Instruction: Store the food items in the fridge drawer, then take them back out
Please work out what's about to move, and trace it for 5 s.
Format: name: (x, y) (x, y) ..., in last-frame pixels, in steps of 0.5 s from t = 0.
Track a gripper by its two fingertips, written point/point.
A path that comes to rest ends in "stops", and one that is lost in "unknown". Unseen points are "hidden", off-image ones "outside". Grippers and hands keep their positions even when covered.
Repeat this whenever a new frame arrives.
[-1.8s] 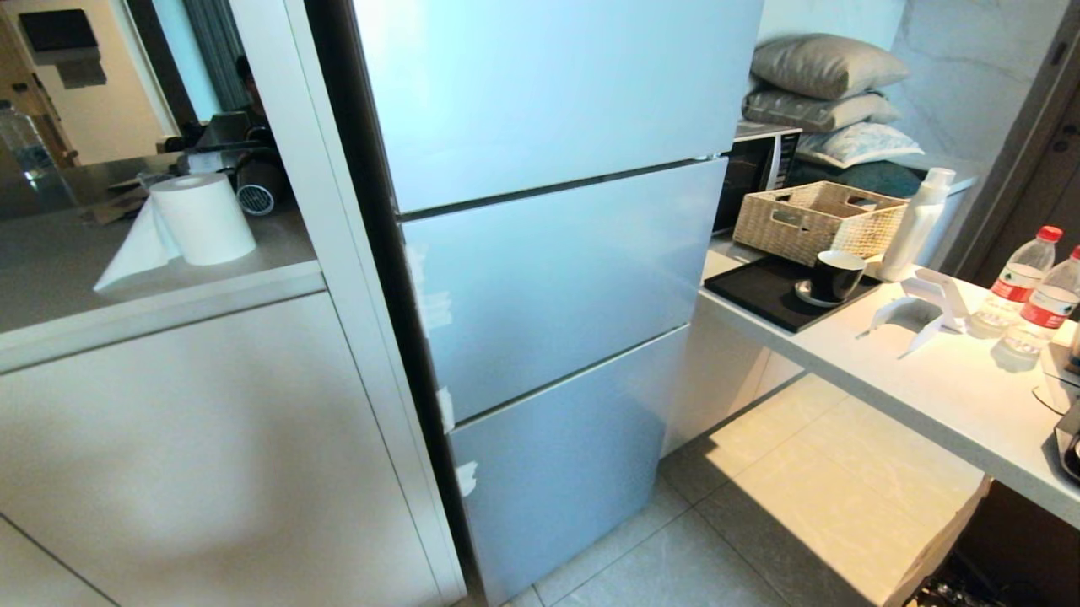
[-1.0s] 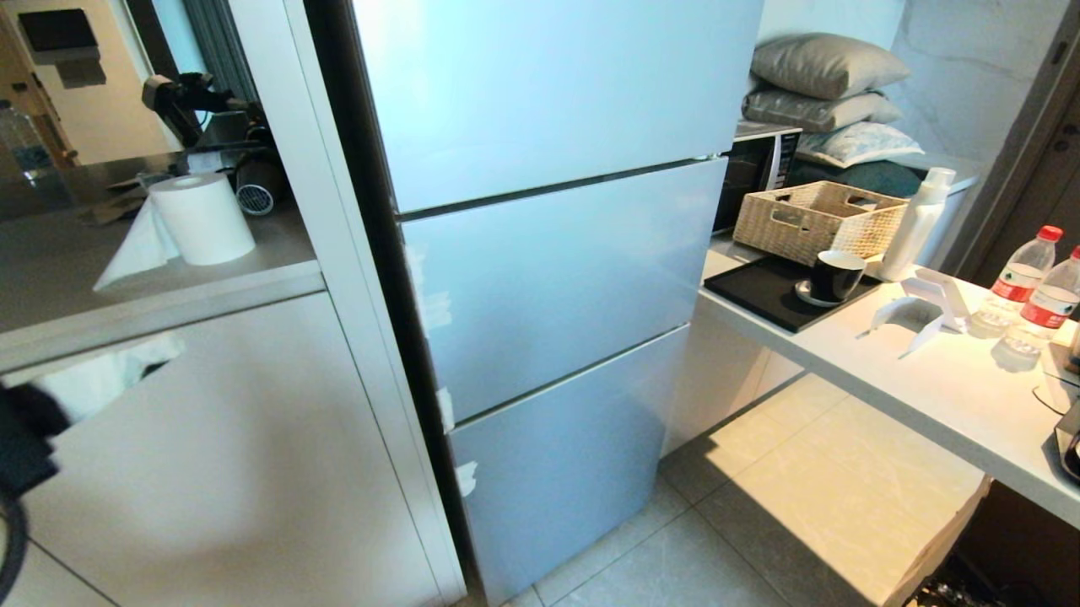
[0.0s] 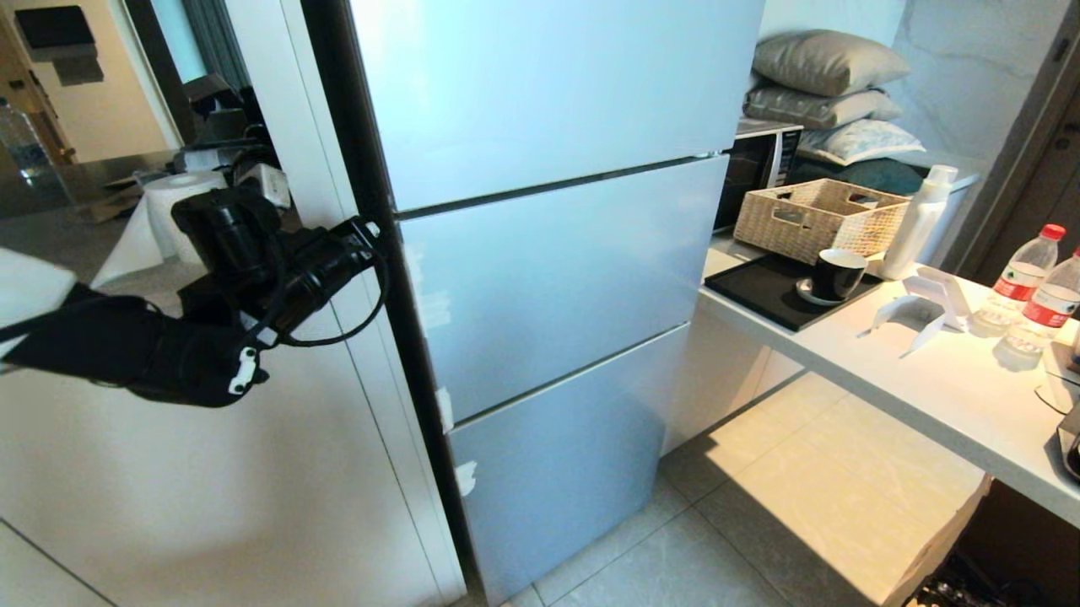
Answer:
silver fridge door with white tape strips: (569, 283) (569, 283) (569, 283) (571, 288) (581, 299) (653, 328) (794, 356) (872, 333) (879, 328) (875, 331) (870, 335)
robot's left gripper: (365, 222)/(367, 221) (369, 236)/(371, 235) (403, 246)/(405, 245) (425, 257)/(427, 256) (444, 271)/(446, 270) (487, 295)/(489, 294) (408, 286)/(411, 285) (64, 334)/(69, 334) outside outside outside

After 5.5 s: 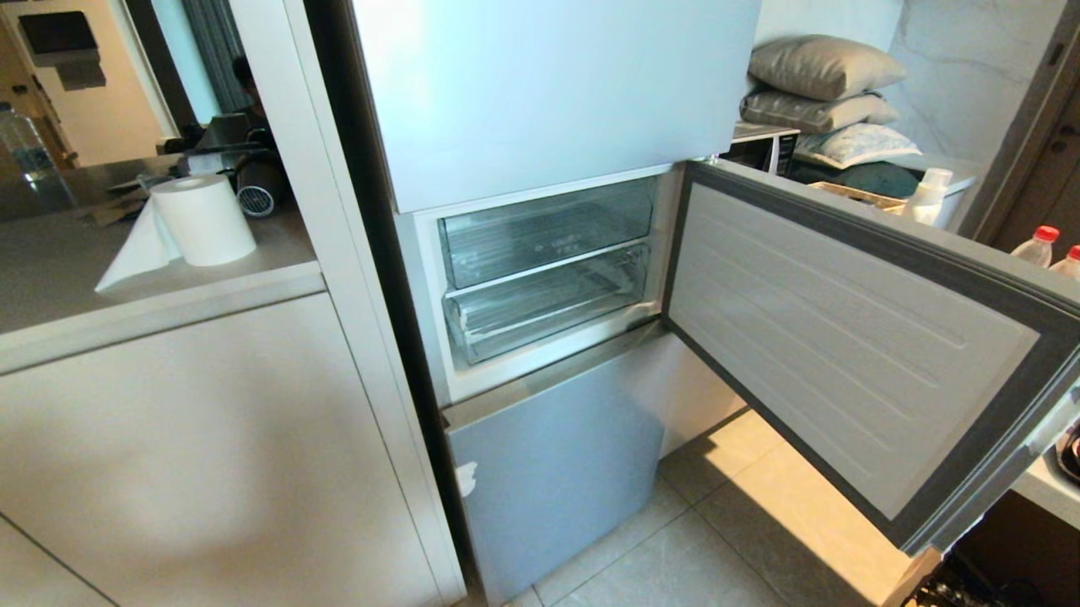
silver fridge door with white tape strips: (866, 339) (936, 363) (1004, 389) (1068, 413) stops
clear plastic fridge drawer: (550, 303) (638, 307) (766, 327) (886, 346) stops
robot's right gripper: outside outside outside outside outside (865, 392)/(914, 401) (783, 358)/(840, 365) (754, 349)/(812, 354) (744, 338)/(802, 341) (738, 328)/(795, 332) (735, 322)/(785, 326)

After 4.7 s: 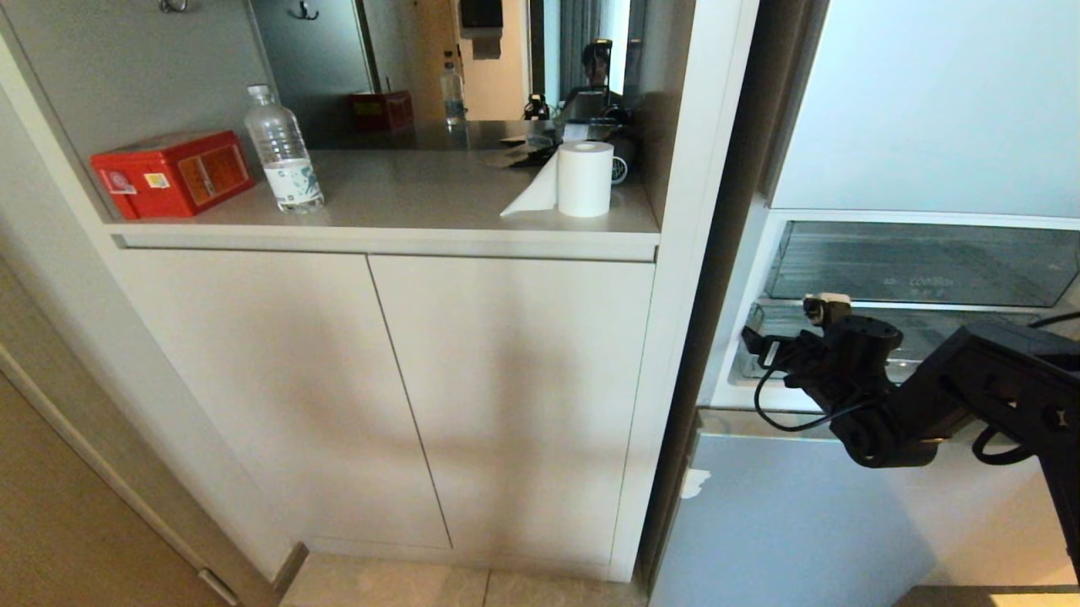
clear plastic fridge drawer: (886, 346) (886, 346) (886, 346) (894, 352) (900, 358) (901, 359) (901, 359) (901, 359) (901, 359) (905, 363) (911, 367)
robot's right gripper: (737, 324)/(794, 328) (738, 323)/(774, 326) (744, 327)/(746, 327) (752, 346)/(755, 346) (774, 372)/(776, 372) (777, 411)/(792, 412) (792, 357)/(838, 364) (813, 304)/(871, 314) (802, 315)/(861, 322) (810, 323)/(871, 332) (843, 330)/(911, 343)

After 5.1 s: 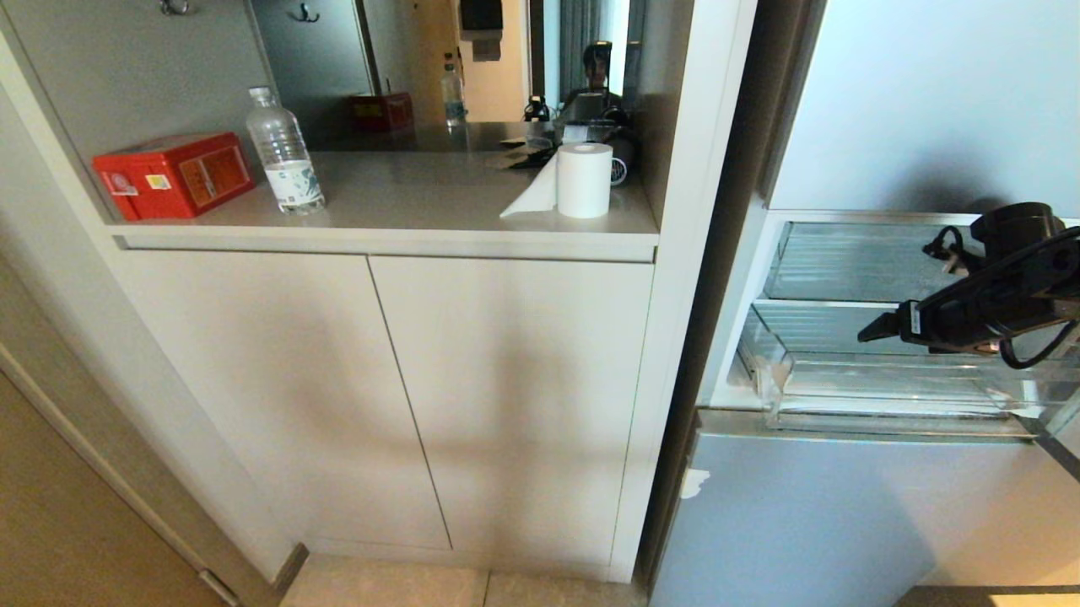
clear plastic fridge drawer: (911, 368) (920, 380) (929, 395) (938, 410) (938, 410) (938, 410) (938, 410) (938, 410) (938, 410) (938, 410) (924, 406)
robot's right gripper: (845, 331)/(913, 344) (854, 340)/(923, 355) (873, 369)/(946, 385) (890, 380)/(967, 400) (902, 393)/(981, 416) (927, 401)/(1010, 428) (946, 347)/(1011, 368) (1074, 357)/(1076, 358) outside outside outside

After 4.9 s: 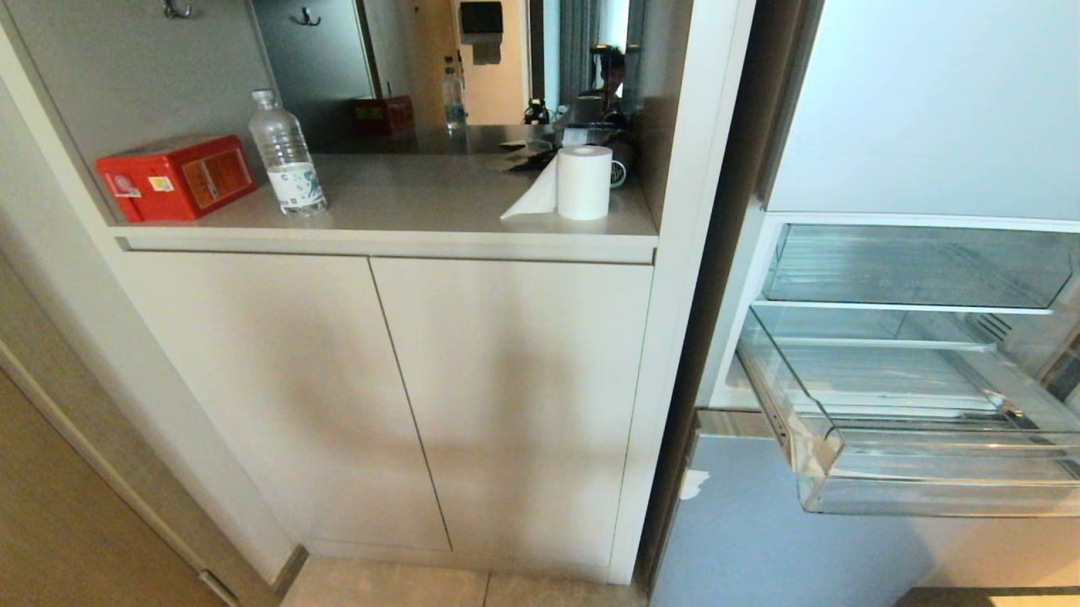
silver fridge door with white tape strips: (1068, 413) (1031, 364) (995, 342) (958, 335) (921, 327) (911, 325) stops
clear plastic fridge drawer: (938, 410) (832, 382) (756, 367) (695, 357) (634, 348) (618, 346) stops

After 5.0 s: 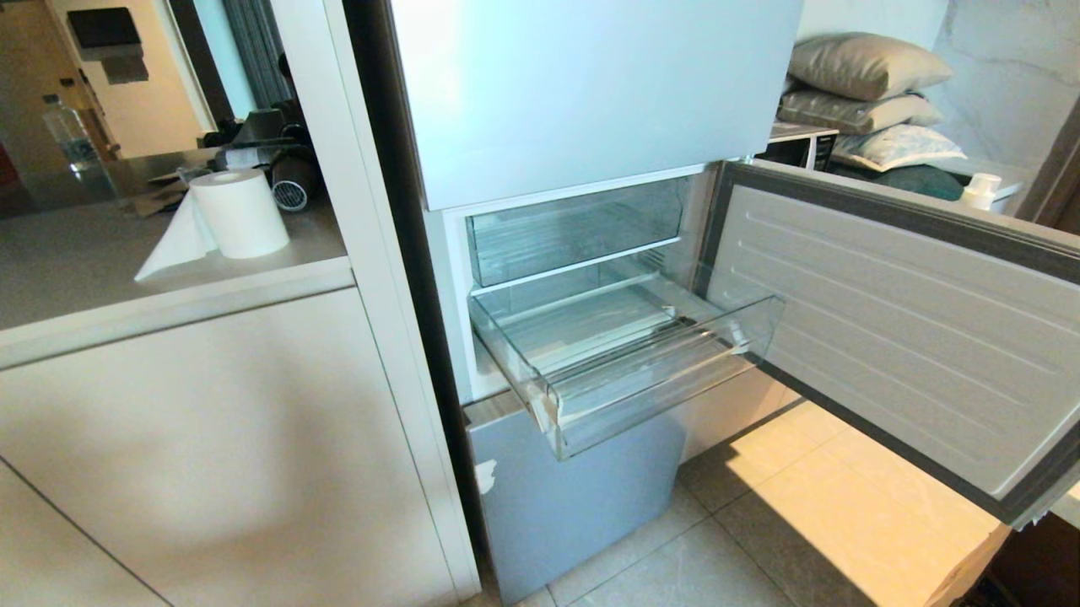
silver fridge door with white tape strips: (911, 325) (911, 325) (911, 325) (911, 325) (911, 325) (911, 325) (911, 325) (913, 330) (918, 338) (924, 346) (925, 347)
clear plastic fridge drawer: (618, 346) (618, 346) (618, 346) (618, 346) (618, 346) (618, 346) (618, 346) (618, 352) (619, 365) (621, 380) (621, 383)
round red food item: hidden hidden hidden hidden hidden hidden hidden hidden hidden (1077, 573) (928, 430)
robot's right gripper: outside outside outside outside outside outside outside outside outside outside (929, 416)/(964, 405)

